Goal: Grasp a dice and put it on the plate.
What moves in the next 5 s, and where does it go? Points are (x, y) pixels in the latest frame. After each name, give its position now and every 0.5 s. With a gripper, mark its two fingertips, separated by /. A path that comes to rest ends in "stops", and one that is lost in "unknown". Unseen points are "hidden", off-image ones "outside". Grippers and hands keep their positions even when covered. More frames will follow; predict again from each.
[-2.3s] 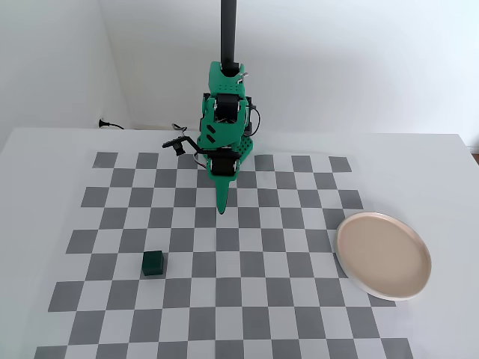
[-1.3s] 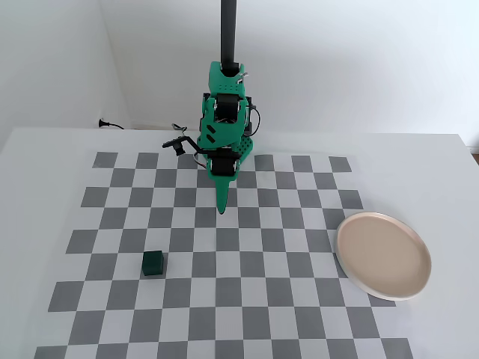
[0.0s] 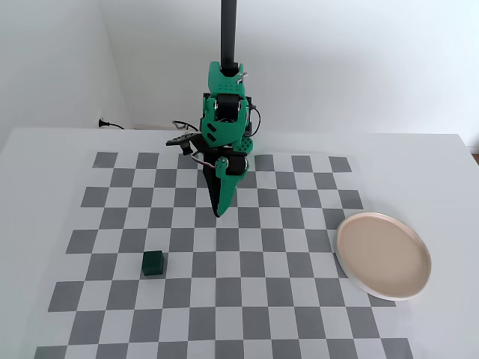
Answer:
gripper: (217, 218)/(217, 218) (214, 218)/(214, 218) (198, 217)/(201, 218) (169, 209)/(174, 210) (156, 212)/(173, 220) (148, 230)/(165, 239) (141, 248)/(157, 258) (142, 256)/(164, 269) (148, 261)/(170, 273) (150, 267)/(173, 279) (150, 272)/(164, 279)

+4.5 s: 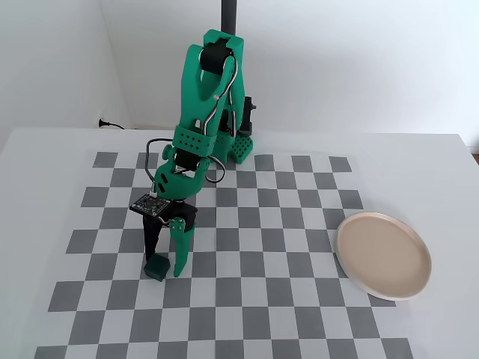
dark green dice: (156, 267) (156, 267) (163, 266) (205, 259) (247, 251) (284, 234) (316, 217) (345, 211) (372, 223) (390, 241) (390, 249)
gripper: (150, 267)/(173, 279) (150, 272)/(164, 279) (149, 272)/(161, 279) (178, 274)/(193, 278) (236, 266)/(253, 265) (288, 237)/(303, 232) (320, 221)/(332, 214) (341, 223)/(351, 214) (366, 235)/(375, 226) (388, 255)/(396, 246) (387, 259)/(396, 248)

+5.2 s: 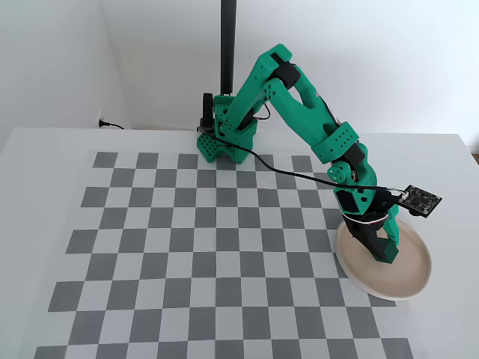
dark green dice: (385, 251) (373, 247) stops
gripper: (384, 259)/(395, 247) (375, 259)/(389, 248) (371, 252)/(386, 241) (329, 240)/(342, 234) (281, 227)/(283, 227) (251, 219)/(251, 219) (241, 218)/(241, 218) (234, 219)/(234, 219) (231, 219)/(231, 219) (225, 219)/(225, 219) (224, 216)/(224, 216)

